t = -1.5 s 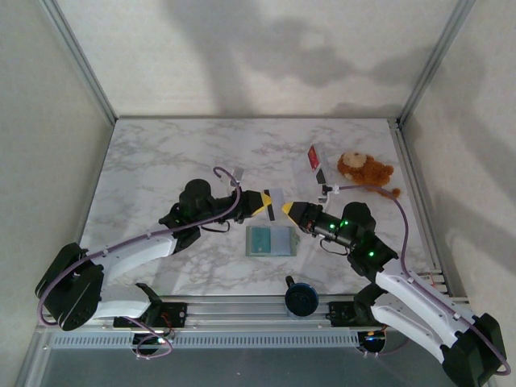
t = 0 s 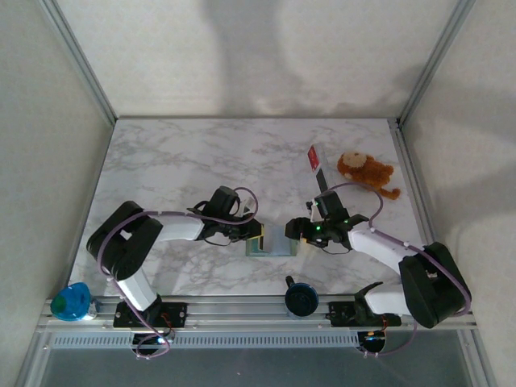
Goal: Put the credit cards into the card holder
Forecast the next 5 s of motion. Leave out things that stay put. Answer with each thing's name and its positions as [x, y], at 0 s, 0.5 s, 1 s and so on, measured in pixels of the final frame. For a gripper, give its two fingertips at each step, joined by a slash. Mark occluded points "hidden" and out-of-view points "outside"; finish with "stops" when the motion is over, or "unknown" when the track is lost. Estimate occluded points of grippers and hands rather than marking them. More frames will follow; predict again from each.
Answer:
green card holder: [271, 241] [270, 241] [270, 241] [269, 241] [269, 242] [269, 244] [266, 242] [252, 240] [248, 240] stops
grey card with black stripe: [269, 238] [270, 238] [270, 238] [270, 238] [270, 240] [271, 241] [267, 239] [254, 239] [250, 239] hidden hidden
robot's left gripper: [263, 233]/[263, 233] [261, 234]/[261, 234] [263, 233]/[263, 233] [264, 235]/[264, 235] [263, 238]/[263, 238] [266, 238]/[266, 238] [262, 234]/[272, 228] [246, 232]/[261, 226] [231, 224]/[248, 216] [222, 230]/[226, 228] [223, 236]/[225, 235]
robot's right gripper: [287, 233]/[302, 238] [287, 232]/[301, 237] [286, 234]/[298, 238] [285, 234]/[296, 238] [285, 234]/[296, 238] [285, 234]/[294, 238] [286, 231]/[297, 235] [283, 236]/[297, 237] [271, 237]/[291, 236] [243, 238]/[270, 232] [240, 242]/[267, 233]

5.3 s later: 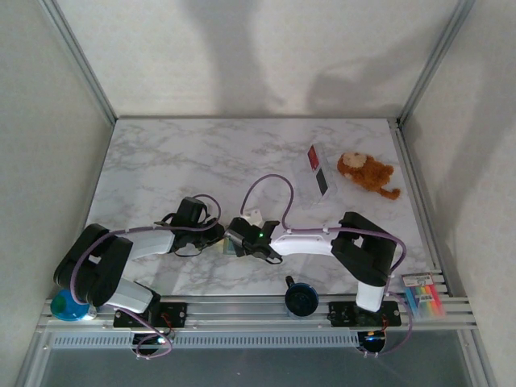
green card holder: [248, 240] [251, 239] [256, 239] [254, 240] [259, 242] stops
robot's left gripper: [224, 236]/[225, 235] [226, 232]/[227, 231] [233, 228]/[233, 228] [230, 232]/[230, 232] [227, 238]/[227, 238] [234, 235]/[234, 235] [251, 229]/[251, 229] [251, 237]/[251, 237] stops
robot's right gripper: [243, 242]/[270, 234] [248, 244]/[275, 235] [248, 240]/[276, 233] [252, 242]/[279, 236] [259, 243]/[287, 237] [262, 240]/[289, 234] [264, 241]/[291, 236] [266, 242]/[293, 239] [265, 242]/[293, 238] [260, 243]/[276, 243] [268, 249]/[283, 254]

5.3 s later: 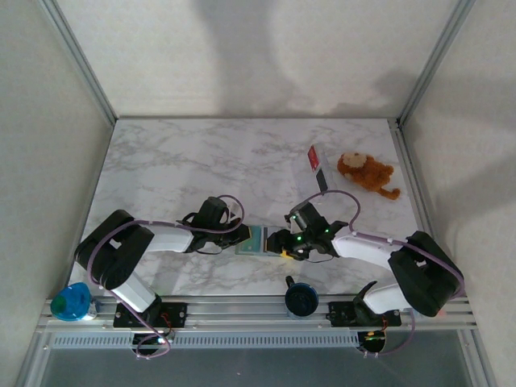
robot's right gripper: [268, 249]/[280, 254] [270, 248]/[279, 252] [271, 249]/[280, 252] [272, 247]/[280, 249] [270, 247]/[278, 249] [269, 246]/[280, 249] [272, 247]/[282, 250] [272, 247]/[279, 249] [270, 247]/[276, 249] [269, 247]/[273, 248] [265, 242]/[270, 244]

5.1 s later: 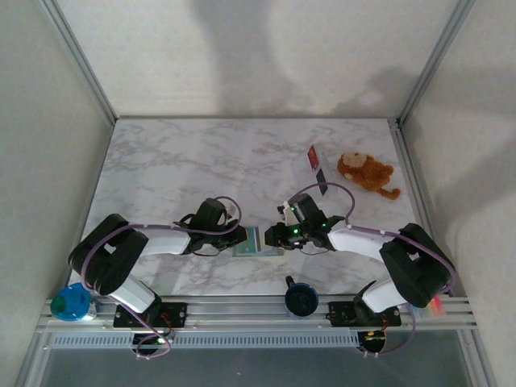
grey card with black stripe: [264, 239] [257, 239] [248, 239] [244, 240] stops
robot's left gripper: [247, 237]/[247, 237] [237, 238]/[237, 238] [232, 233]/[234, 232] [234, 236]/[234, 236] [236, 239]/[236, 239] [235, 239]/[236, 239] [229, 236]/[231, 235] [240, 230]/[240, 230] [245, 235]/[245, 235] [239, 237]/[239, 237] [208, 217]/[219, 213]
robot's right gripper: [264, 242]/[269, 243] [258, 241]/[262, 242] [240, 245]/[245, 245] [247, 249]/[254, 249] [243, 247]/[251, 247] [249, 249]/[252, 249] [245, 248]/[245, 248] [247, 245]/[254, 245] [264, 250]/[275, 251] [270, 244]/[281, 244] [293, 190]/[317, 194]

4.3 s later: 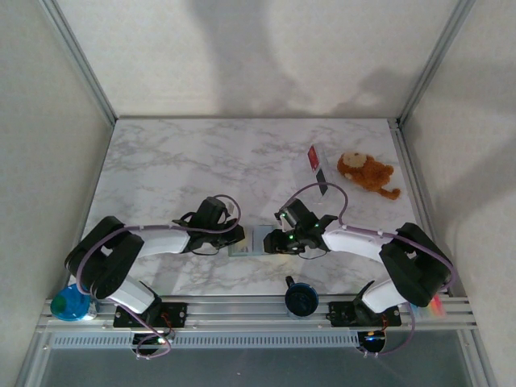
robot's left gripper: [244, 235]/[244, 235] [231, 226]/[233, 225] [176, 223]/[199, 216] stops
robot's right gripper: [266, 249]/[276, 249] [284, 207]/[302, 210] [310, 174]/[334, 177] [320, 185]/[343, 181] [329, 183]/[347, 177] [337, 177]/[344, 175] [335, 178]/[348, 173] [334, 179]/[349, 173] [327, 184]/[342, 179] [332, 187]/[344, 181] [335, 182]/[345, 178]

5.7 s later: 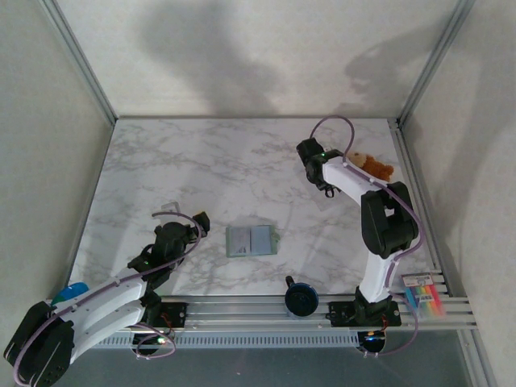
black card: [324, 179] hidden hidden hidden hidden [271, 201] [258, 214] [254, 221] [248, 234] [245, 244] [248, 242]
robot's left gripper: [174, 220]/[200, 212] [174, 220]/[200, 212] [174, 220]/[200, 212] [186, 210]/[211, 205] [234, 211]/[243, 207] [244, 208]/[245, 208] [246, 212]/[246, 211] [249, 219]/[249, 219] [244, 228]/[244, 228] [243, 239]/[243, 239] [246, 239]/[246, 239]
robot's right gripper: [337, 181]/[346, 177] [338, 179]/[345, 176] [338, 177]/[339, 177] [328, 180]/[328, 180] [293, 193]/[293, 193] [273, 207]/[273, 207] [260, 224]/[260, 224] [255, 229]/[255, 229] [262, 230]/[274, 229] [271, 237]/[280, 236] [274, 239]/[279, 239]

